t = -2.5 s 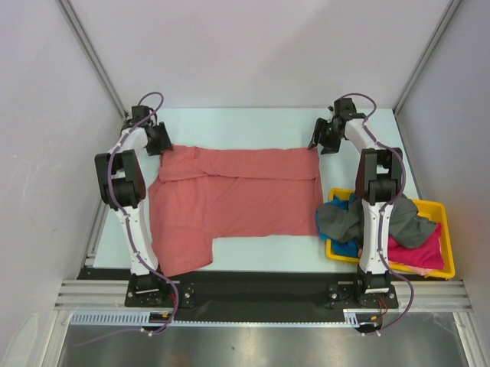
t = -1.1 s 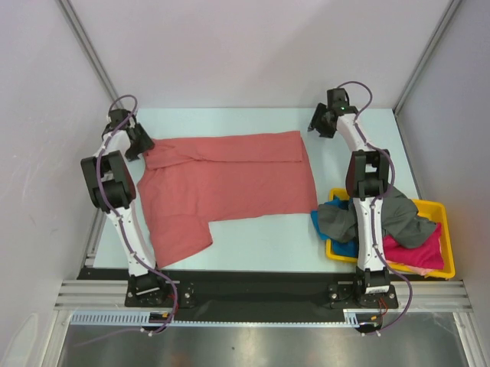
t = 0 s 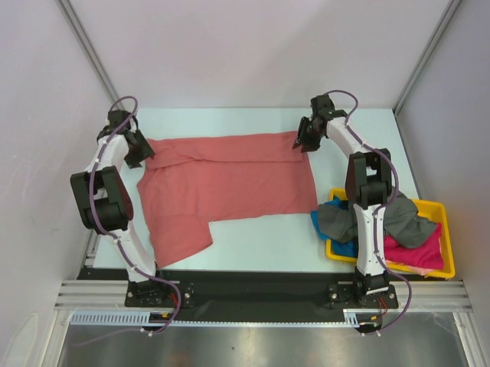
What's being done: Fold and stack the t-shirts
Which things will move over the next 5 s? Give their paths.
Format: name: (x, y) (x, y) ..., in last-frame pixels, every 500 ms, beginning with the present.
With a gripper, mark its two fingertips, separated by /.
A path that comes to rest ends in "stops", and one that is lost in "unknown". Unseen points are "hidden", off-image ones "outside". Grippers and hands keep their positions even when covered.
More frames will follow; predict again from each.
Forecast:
robot's left gripper: (142, 165)/(152, 158) (147, 171)/(156, 165) (150, 168)/(153, 165) (151, 166)/(151, 166) (151, 165)/(151, 165) (151, 165)/(151, 165) (150, 164)/(150, 164) (151, 167)/(151, 167) (141, 157)/(153, 148) (141, 138)/(151, 132) (146, 140)/(154, 134)
robot's right gripper: (293, 148)/(301, 151) (296, 156)/(299, 157) (298, 154)/(303, 157) (299, 155)/(303, 158) (300, 159)/(304, 161) (301, 159)/(302, 159) (304, 152)/(304, 152) (307, 157)/(307, 157) (306, 142)/(314, 145) (301, 134)/(310, 138) (295, 131)/(301, 135)

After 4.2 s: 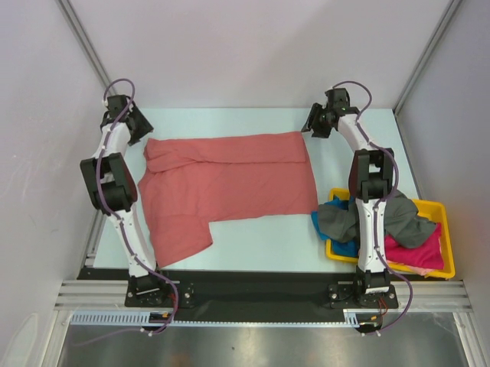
robot's left gripper: (140, 140)/(151, 131) (144, 139)/(153, 133) (148, 141)/(153, 138) (145, 137)/(145, 137) (144, 138)/(149, 131) (133, 146)/(142, 137) (158, 162)/(166, 155) (162, 161)/(170, 155) (155, 156)/(164, 147) (146, 160)/(155, 152) (151, 165)/(156, 160)
robot's right gripper: (303, 131)/(312, 136) (298, 133)/(306, 137) (294, 132)/(299, 135) (297, 131)/(297, 131) (300, 125)/(301, 126) (323, 124)/(332, 130) (307, 138)/(312, 141) (303, 146)/(308, 149) (303, 148)/(308, 151) stops

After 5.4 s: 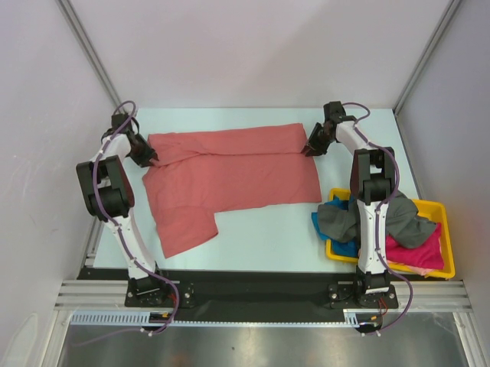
salmon red t-shirt: (223, 177) (223, 177) (223, 177) (223, 177) (223, 177) (223, 166) (223, 161) (223, 168) (223, 174) stops
robot's left gripper: (154, 164)/(158, 160) (157, 166)/(160, 164) (159, 164)/(159, 164) (159, 159)/(159, 159) (159, 147)/(159, 147) (150, 97)/(150, 97) (151, 87)/(151, 87) (153, 99)/(153, 99) (154, 125)/(154, 125) (152, 135)/(152, 135) (150, 142)/(150, 142)
robot's right gripper: (302, 153)/(306, 155) (301, 152)/(305, 155) (301, 151)/(305, 154) (303, 149)/(306, 151) (304, 147)/(304, 147) (306, 102)/(306, 102) (305, 103)/(305, 103) (305, 111)/(305, 111) (307, 123)/(307, 123) (309, 132)/(309, 132) (308, 140)/(308, 140)

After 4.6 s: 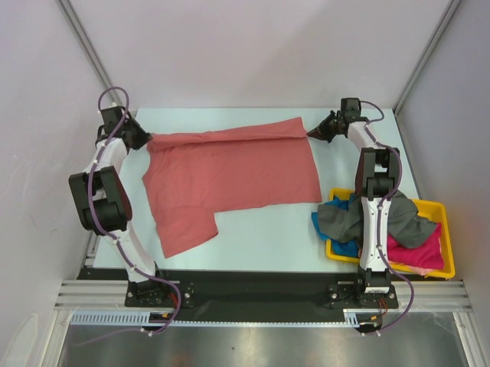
robot's left gripper: (150, 138)/(150, 138) (151, 143)/(151, 143) (151, 147)/(151, 147) (152, 150)/(152, 150) (153, 174)/(156, 171) (137, 146)/(149, 135) (149, 145)/(161, 135) (153, 143)/(161, 136) (154, 141)/(154, 141) (142, 145)/(153, 135) (162, 134)/(175, 129)
robot's right gripper: (309, 135)/(309, 135) (308, 142)/(308, 142) (305, 144)/(305, 144) (307, 146)/(307, 146) (309, 150)/(311, 151) (305, 124)/(316, 130) (297, 127)/(309, 133) (296, 125)/(303, 130) (303, 126)/(303, 126) (310, 116)/(320, 128) (301, 115)/(312, 123)

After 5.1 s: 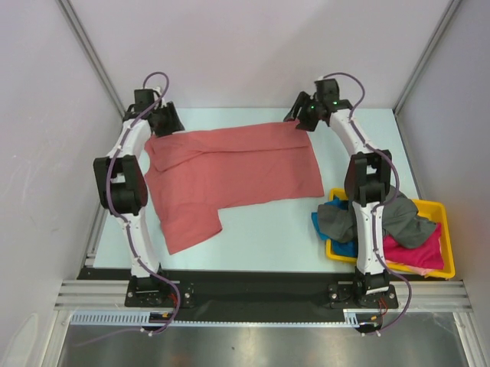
robot's left gripper: (173, 133)/(185, 129) (199, 138)/(213, 135) (194, 147)/(206, 144) (193, 144)/(203, 141) (191, 144)/(198, 142) (194, 144)/(199, 142) (197, 141)/(197, 141) (201, 136)/(201, 136) (203, 135)/(203, 135) (195, 141)/(202, 138) (165, 135)/(172, 131)
robot's right gripper: (286, 121)/(297, 128) (286, 136)/(297, 142) (288, 146)/(299, 152) (290, 146)/(301, 153) (290, 146)/(301, 153) (289, 147)/(300, 153) (288, 147)/(298, 153) (287, 147)/(298, 153) (287, 147)/(298, 153) (287, 147)/(297, 153) (282, 149)/(292, 155)

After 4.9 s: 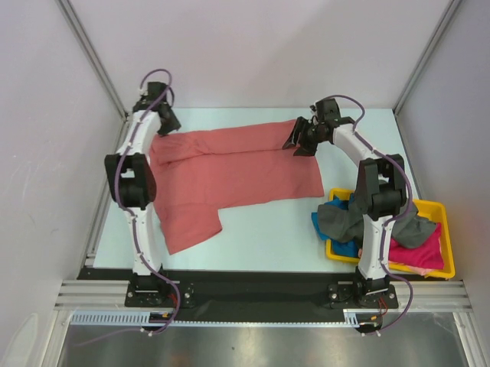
robot's left gripper: (169, 134)/(176, 130) (164, 162)/(165, 162) (157, 168)/(164, 163) (141, 192)/(148, 186) (147, 220)/(153, 214) (160, 232)/(165, 223) (166, 229)/(168, 226) (164, 230)/(164, 230) (160, 226)/(160, 226) (159, 222)/(159, 222) (159, 218)/(159, 218)
robot's right gripper: (283, 148)/(293, 154) (273, 153)/(282, 158) (273, 155)/(284, 160) (287, 179)/(303, 185) (308, 191)/(320, 198) (308, 189)/(320, 195) (308, 190)/(320, 197) (313, 190)/(322, 195) (315, 189)/(324, 195) (318, 190)/(325, 195) (325, 193)/(325, 193)

